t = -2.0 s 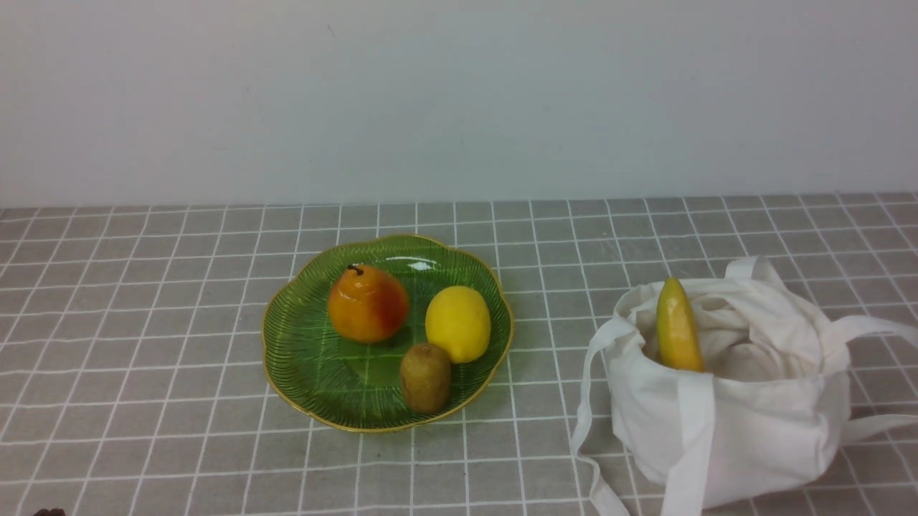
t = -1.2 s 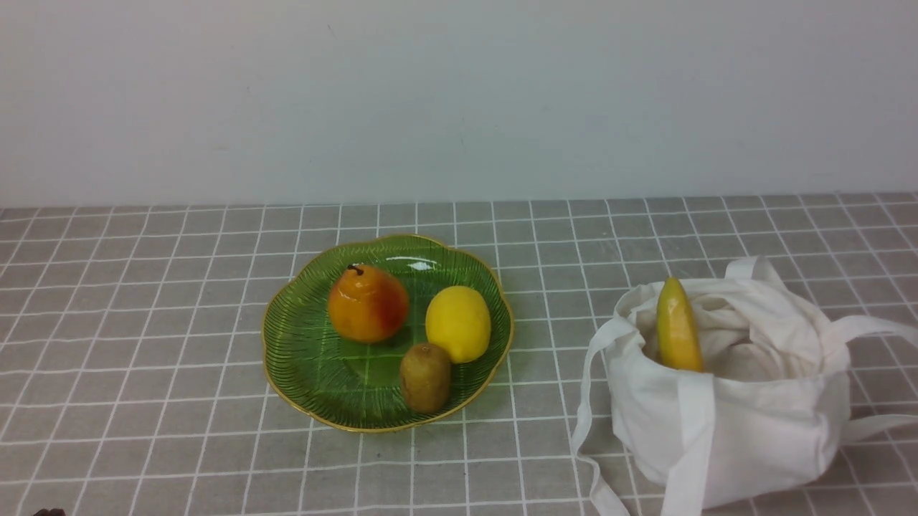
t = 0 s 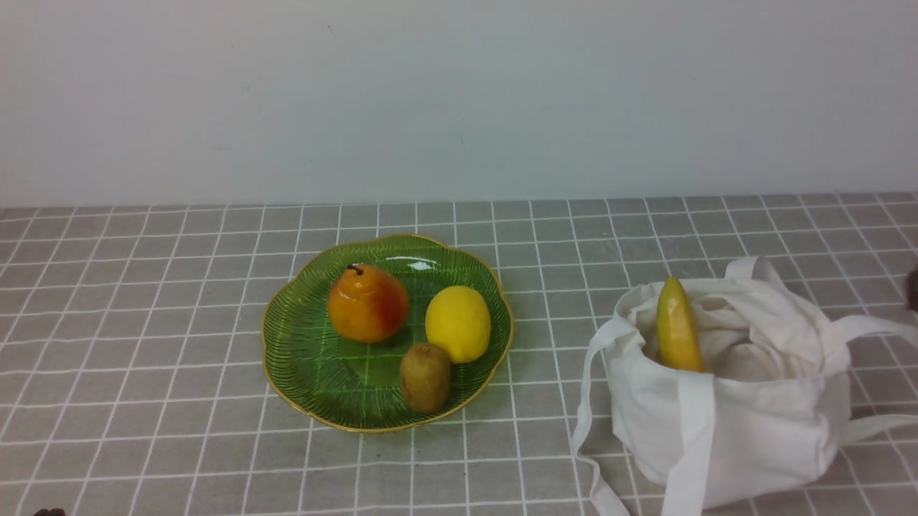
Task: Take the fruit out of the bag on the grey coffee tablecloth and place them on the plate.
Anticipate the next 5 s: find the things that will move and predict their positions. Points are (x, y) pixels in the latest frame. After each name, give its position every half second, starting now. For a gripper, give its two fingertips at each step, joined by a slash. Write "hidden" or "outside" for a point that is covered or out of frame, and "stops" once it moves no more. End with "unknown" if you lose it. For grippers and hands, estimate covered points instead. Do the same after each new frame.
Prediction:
yellow banana: (684, 367) (684, 367) (687, 367) (722, 305) (749, 238) (740, 163) (730, 93) (680, 218) (619, 140) (447, 192) (377, 306)
white cloth tote bag: (730, 393) (730, 393) (730, 393) (736, 384) (761, 366) (767, 335) (742, 281) (762, 354) (765, 374) stops
brown kiwi: (425, 377) (425, 377) (425, 377) (425, 377) (425, 377) (425, 377) (425, 377) (425, 377) (425, 377) (422, 370) (417, 354)
robot's right gripper: outside (717, 304)/(720, 303) (660, 326)/(709, 316) (693, 277)/(723, 270) (762, 169)/(798, 159) (760, 108)/(797, 103) outside (685, 182)/(716, 181) (681, 6)/(713, 13) (386, 191)/(415, 183) (306, 285)/(332, 271)

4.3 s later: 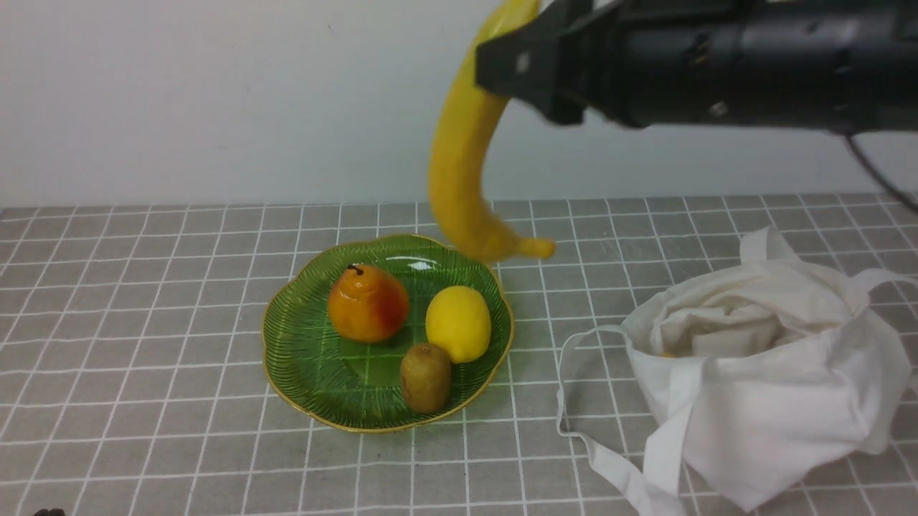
yellow banana: (475, 146) (405, 260) (350, 353) (354, 371) stops
brown kiwi: (425, 377) (419, 360) (419, 349) (440, 360) stops
robot's right gripper: (481, 77)/(513, 75) (305, 268)/(332, 253) (306, 288)/(336, 275) (303, 287)/(354, 264) outside outside outside outside outside outside outside

